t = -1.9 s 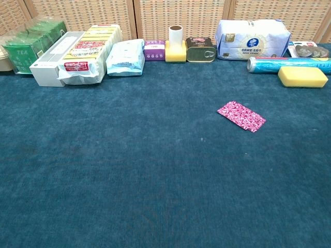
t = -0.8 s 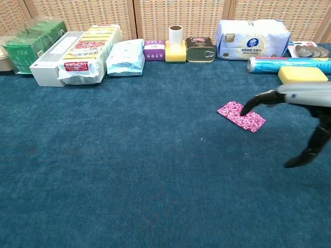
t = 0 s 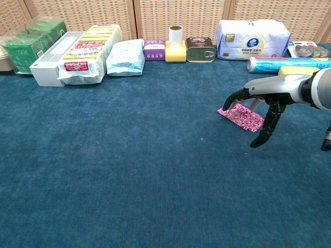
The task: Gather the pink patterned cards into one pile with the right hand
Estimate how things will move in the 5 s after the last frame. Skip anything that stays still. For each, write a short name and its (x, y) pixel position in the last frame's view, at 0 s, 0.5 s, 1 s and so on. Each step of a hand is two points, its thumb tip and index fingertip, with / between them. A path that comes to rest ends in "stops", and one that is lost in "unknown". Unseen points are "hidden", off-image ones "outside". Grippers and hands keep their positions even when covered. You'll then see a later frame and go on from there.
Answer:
pink patterned card: (239, 115) (241, 115) (260, 109) (260, 109) (261, 109) (276, 103) stops
pink patterned card: (243, 114) (243, 114) (248, 113) (248, 113) (248, 113) (248, 113) (248, 113) (248, 114) (255, 122) stops
right robot hand: (252, 146)/(224, 110) (260, 152)/(231, 118) (278, 139)/(254, 107) (284, 134)/(262, 102) (280, 143)/(255, 110) (292, 137)/(271, 106) (277, 137)/(254, 103) (260, 147)/(236, 113) (272, 151)/(245, 115) (280, 151)/(250, 113) (279, 154)/(249, 117)

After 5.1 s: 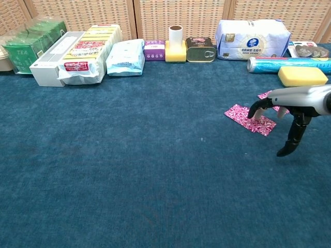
pink patterned card: (255, 122) (258, 128) (263, 135) (263, 136) (266, 139) (276, 148) (280, 153) stops
right robot hand: (278, 155)/(249, 118) (281, 159)/(252, 121) (291, 167)/(258, 129) (288, 161)/(255, 122) (287, 167)/(254, 128) (297, 175)/(262, 135) (289, 152)/(259, 114) (258, 124)/(251, 92) (248, 129)/(248, 99) (239, 128)/(243, 101) (241, 126)/(245, 103)

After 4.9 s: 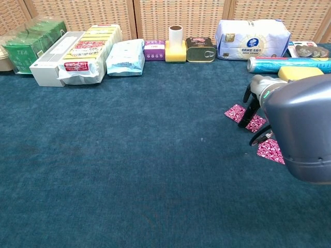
pink patterned card: (245, 118) (246, 118) (245, 118) (244, 119) (244, 119) (244, 119) (245, 119) (246, 119) (246, 118) (262, 116) (271, 116)
right robot hand: (240, 126)/(245, 102) (243, 126)/(247, 107) (242, 126)/(246, 109) (232, 123)/(244, 109) (232, 126)/(244, 109) (233, 124)/(245, 110) (239, 127)/(247, 110) (245, 128)/(245, 110) (246, 126)/(244, 108) (260, 125)/(259, 105) (270, 125)/(270, 105)

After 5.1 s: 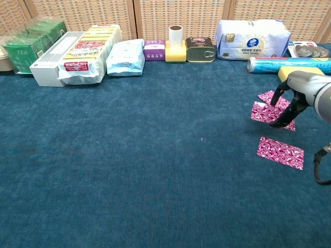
pink patterned card: (273, 116) (288, 127) (293, 132) (292, 144) (288, 150) (286, 151) (284, 152) (283, 150) (280, 155) stops
right robot hand: (272, 125)/(272, 105) (286, 135)/(287, 115) (294, 142)/(292, 121) (291, 153)/(290, 133) (288, 159)/(287, 140) (285, 161)/(285, 140) (283, 161)/(282, 141) (281, 160)/(280, 138) (279, 160)/(278, 137) (275, 163)/(273, 126) (272, 165)/(270, 128)

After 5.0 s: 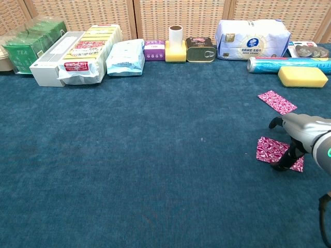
right robot hand: (272, 165)/(270, 128) (273, 162)/(273, 124) (275, 164)/(272, 125) (274, 163)/(272, 124) (266, 148)/(265, 109) (264, 117)/(267, 86) (263, 104)/(270, 81) (269, 105)/(273, 86) (272, 111)/(276, 92) (267, 109)/(272, 92) (265, 109)/(271, 93)

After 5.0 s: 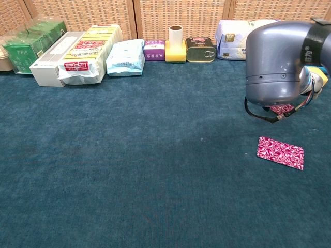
pink patterned card: (274, 103) (273, 104) hidden (262, 102) (266, 104) (274, 111) (283, 121) (292, 133) (289, 145) (284, 148) (284, 149)
right robot hand: (265, 109)/(271, 93) (265, 111)/(270, 95) (260, 109)/(264, 94) (259, 110)/(263, 95) (266, 113)/(267, 97) (275, 121)/(273, 103) (285, 133)/(281, 113) (296, 145)/(291, 124) (294, 158)/(288, 136) (289, 160)/(282, 138) (289, 162)/(282, 139)

